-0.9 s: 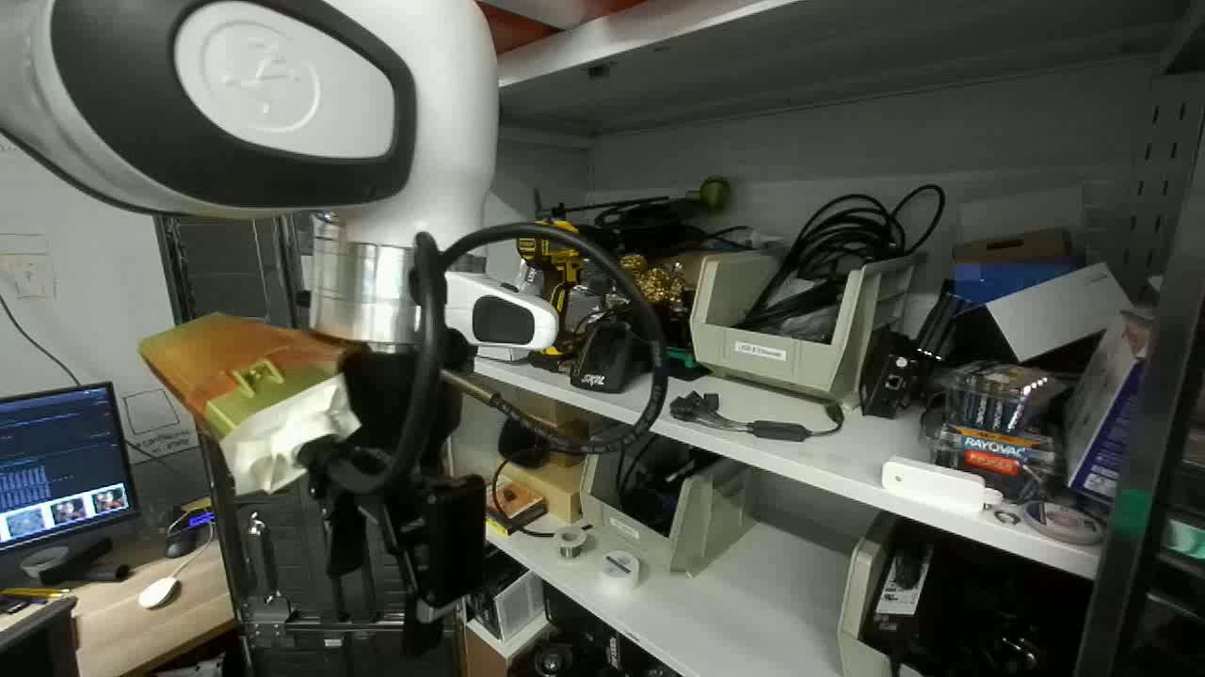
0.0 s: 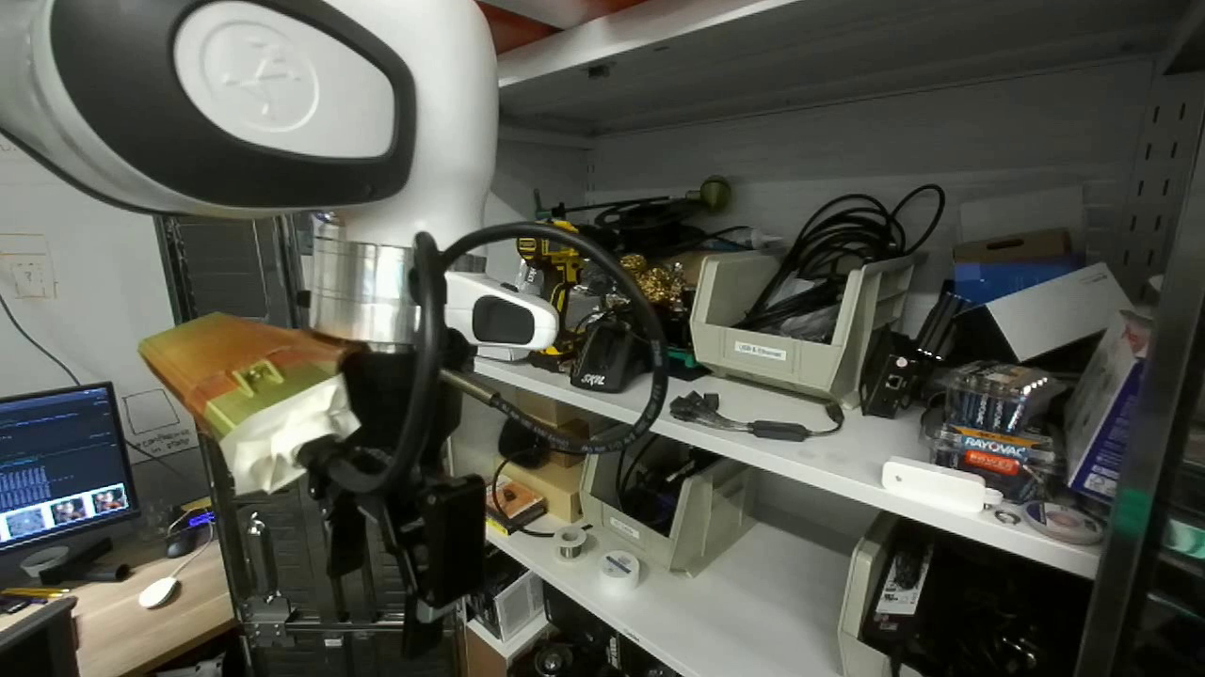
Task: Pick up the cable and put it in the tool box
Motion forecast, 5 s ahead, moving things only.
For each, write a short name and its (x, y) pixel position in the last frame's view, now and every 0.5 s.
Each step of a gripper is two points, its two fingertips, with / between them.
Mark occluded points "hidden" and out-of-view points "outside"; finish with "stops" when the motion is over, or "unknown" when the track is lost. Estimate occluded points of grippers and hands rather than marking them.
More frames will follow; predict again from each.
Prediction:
black adapter cable: (755, 421) (755, 421) (755, 421) (755, 421) (755, 421) (755, 421) (749, 424) (738, 431) (698, 431) (698, 385) (738, 333)
gripper: (423, 642)/(350, 571) (473, 641)/(404, 574) (607, 563)/(543, 514) (712, 457)/(654, 424) (783, 446)/(730, 415) (799, 448)/(752, 417) (793, 444)/(760, 423) (783, 443)/(766, 432) (726, 438)/(707, 430) (737, 372)/(719, 363) (781, 315)/(764, 301)

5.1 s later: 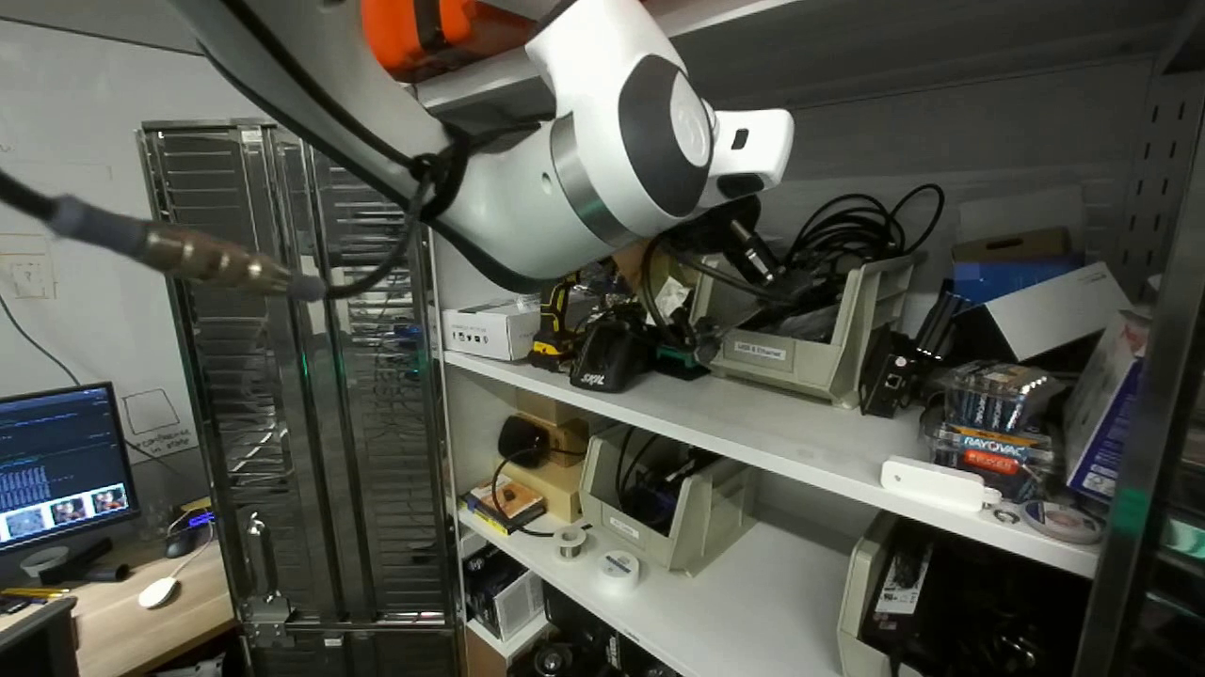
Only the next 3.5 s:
black adapter cable: (749, 320) (765, 299) (770, 311) stops
gripper: (786, 306)/(770, 290) (802, 255)/(789, 239) (803, 312)/(789, 298) (807, 310)/(770, 282) (800, 300)/(757, 276) (749, 285)/(701, 266) (660, 351)/(605, 324) (575, 422)/(504, 375)

